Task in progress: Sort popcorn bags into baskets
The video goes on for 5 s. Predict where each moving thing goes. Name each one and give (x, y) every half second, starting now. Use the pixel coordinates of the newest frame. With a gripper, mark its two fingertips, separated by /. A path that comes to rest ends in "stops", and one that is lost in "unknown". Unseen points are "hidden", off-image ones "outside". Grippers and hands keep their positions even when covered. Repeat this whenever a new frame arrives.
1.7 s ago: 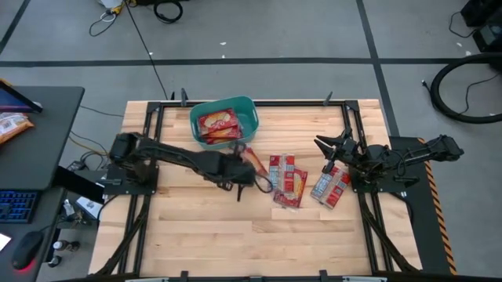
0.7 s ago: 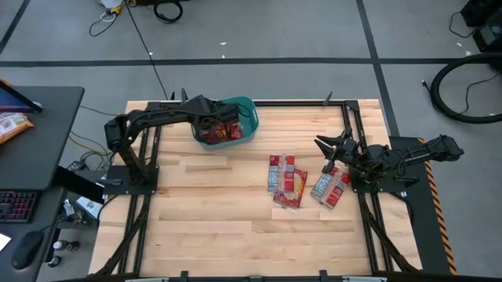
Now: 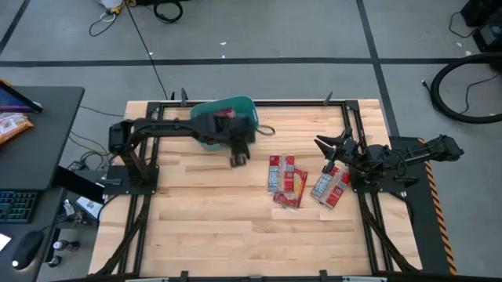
red popcorn bag with blue label: (282, 173) (282, 173) (282, 173) (281, 173) (278, 174) (262, 172) (246, 170) (235, 169) (225, 167) (220, 157) (219, 130)
robot's left gripper: (245, 141)/(246, 148) (268, 174)/(267, 181) (279, 185)/(277, 196) (275, 183)/(273, 194) (269, 189)/(269, 191) (255, 184)/(254, 184) (243, 174)/(243, 174) (231, 160)/(231, 161) (227, 159)/(227, 159) (221, 146)/(222, 146) (216, 116)/(216, 117)

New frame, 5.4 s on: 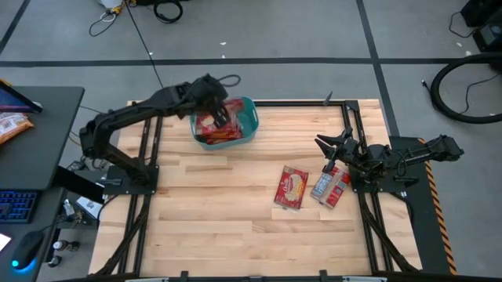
red popcorn bag with blue label: (222, 113) (220, 116) (219, 119) (218, 122) stops
red popcorn bag: (291, 188) (291, 188) (291, 188) (291, 188) (291, 188) (291, 188) (291, 188) (291, 188) (291, 188) (283, 185) (252, 167)
robot's left gripper: (223, 102)/(224, 102) (221, 100)/(221, 100) (203, 113)/(203, 114) (212, 115)/(212, 115) (211, 114)/(211, 114) (198, 99)/(196, 105) (222, 114)/(223, 121) (255, 148)/(255, 155) (280, 173)/(280, 180) (278, 188)/(277, 195) (249, 166)/(248, 173)

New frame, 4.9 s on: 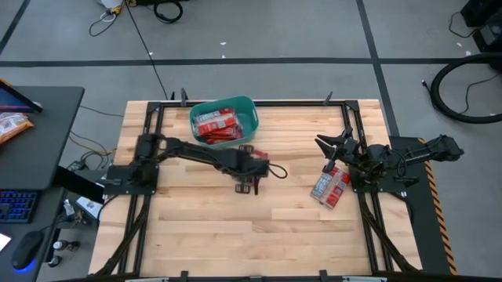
red popcorn bag: (253, 168) (250, 165) (247, 163) (238, 163) (237, 165) (229, 149) (224, 126) (224, 131) (228, 153) (239, 184) (239, 184)
robot's left gripper: (251, 168)/(250, 175) (255, 168)/(256, 175) (253, 166)/(255, 176) (240, 171)/(241, 176) (238, 169)/(238, 169) (231, 146)/(231, 146) (216, 111)/(216, 111) (220, 112)/(223, 119) (232, 126)/(234, 133) (232, 153)/(232, 160) (233, 175)/(234, 182)

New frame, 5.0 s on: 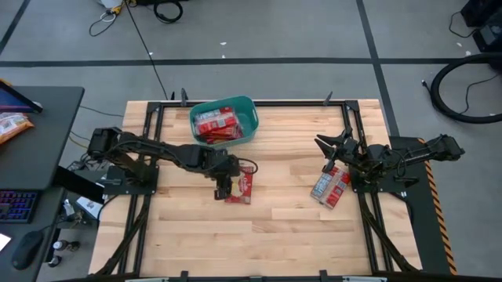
red popcorn bag: (239, 184) (239, 184) (239, 184) (240, 182) (240, 180) (239, 178) (238, 177) stops
robot's left gripper: (233, 175)/(234, 182) (231, 189)/(231, 196) (230, 181)/(227, 187) (232, 178)/(226, 182) (229, 183)/(227, 185) (228, 179)/(228, 179) (228, 160)/(228, 160) (231, 169)/(227, 177) (230, 174)/(225, 182) (227, 180)/(227, 180) (228, 177)/(228, 177)

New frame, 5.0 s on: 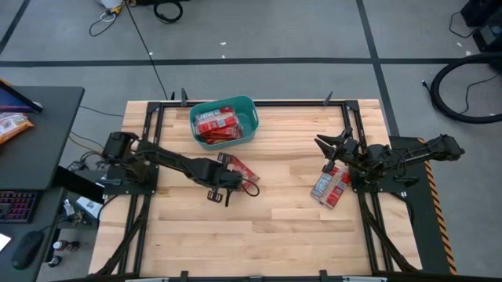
red popcorn bag: (238, 173) (237, 171) (232, 173) (232, 176) (231, 176) (231, 175) (227, 173) (225, 167) (221, 139) (220, 122) (220, 124)
robot's left gripper: (228, 177)/(228, 177) (229, 169)/(229, 169) (228, 154)/(228, 154) (230, 169)/(230, 173) (232, 182)/(230, 194) (229, 180)/(228, 188) (228, 184)/(228, 184) (227, 170)/(227, 170) (223, 139)/(223, 139) (218, 119)/(219, 119) (215, 114)/(215, 115)

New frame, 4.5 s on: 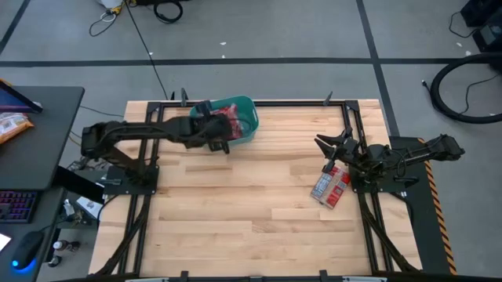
robot's left gripper: (218, 119)/(219, 119) (215, 114)/(215, 115) (215, 110)/(218, 117) (227, 131)/(229, 139) (218, 155)/(220, 162) (206, 159)/(208, 166) (198, 163)/(199, 171) (194, 158)/(195, 166) (190, 154)/(192, 162) (192, 159)/(193, 168) (193, 160)/(194, 169)
robot's right gripper: (315, 139)/(317, 136) (315, 139)/(317, 136) (315, 139)/(317, 136) (315, 139)/(317, 136) (315, 139)/(317, 136) (315, 139)/(317, 136) (315, 139)/(317, 135) (316, 138)/(317, 135) (300, 149)/(301, 146) (311, 159)/(313, 156) (332, 181)/(334, 178)

